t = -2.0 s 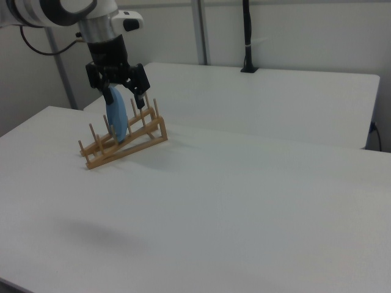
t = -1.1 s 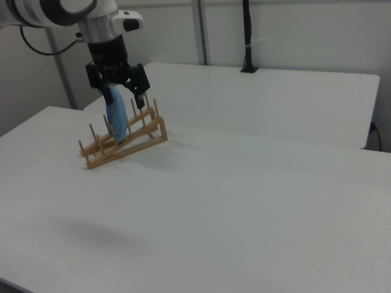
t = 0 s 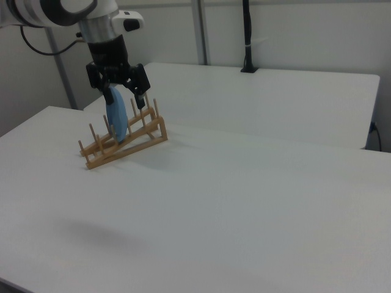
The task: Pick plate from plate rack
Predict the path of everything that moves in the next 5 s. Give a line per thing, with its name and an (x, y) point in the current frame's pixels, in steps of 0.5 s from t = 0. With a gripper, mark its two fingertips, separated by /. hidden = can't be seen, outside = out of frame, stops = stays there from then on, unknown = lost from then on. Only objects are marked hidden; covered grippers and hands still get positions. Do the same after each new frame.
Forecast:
blue plate: (117, 114) (117, 114) (117, 114) (117, 114) (117, 114) (117, 114) (117, 111) (117, 105) (118, 108) stops
gripper: (141, 107)/(113, 104) (142, 108)/(112, 106) (142, 109)/(112, 110) (142, 90)/(115, 92) (128, 100)/(108, 96) (127, 103)/(112, 100) (125, 102)/(116, 100) (123, 102)/(119, 101) (121, 96)/(117, 95) (121, 90)/(116, 89) (125, 93)/(110, 92)

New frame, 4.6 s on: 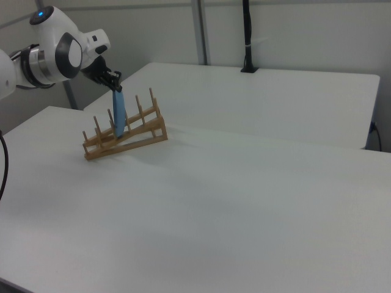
blue plate: (119, 110) (119, 110) (119, 110) (119, 110) (115, 108) (112, 105) (108, 100) (104, 91) (105, 103) (108, 121) (114, 146)
wooden plate rack: (126, 131) (126, 131) (126, 131) (126, 131) (124, 131) (121, 131) (118, 132) stops
gripper: (121, 90)/(116, 89) (125, 94)/(109, 93) (126, 106)/(113, 106) (124, 107)/(117, 107) (122, 107)/(121, 107) (122, 106)/(121, 106) (121, 102)/(119, 102) (115, 91)/(114, 91) (125, 90)/(124, 90) (130, 114)/(128, 113) (128, 147)/(126, 146)

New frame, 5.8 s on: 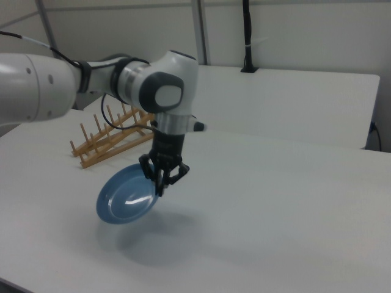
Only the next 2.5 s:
blue plate: (129, 193) (139, 202) (150, 211) stops
gripper: (160, 195)/(158, 194) (173, 210)/(171, 209) (184, 219)/(179, 217) (198, 206)/(171, 196) (180, 159)/(156, 147) (144, 120)/(121, 109)

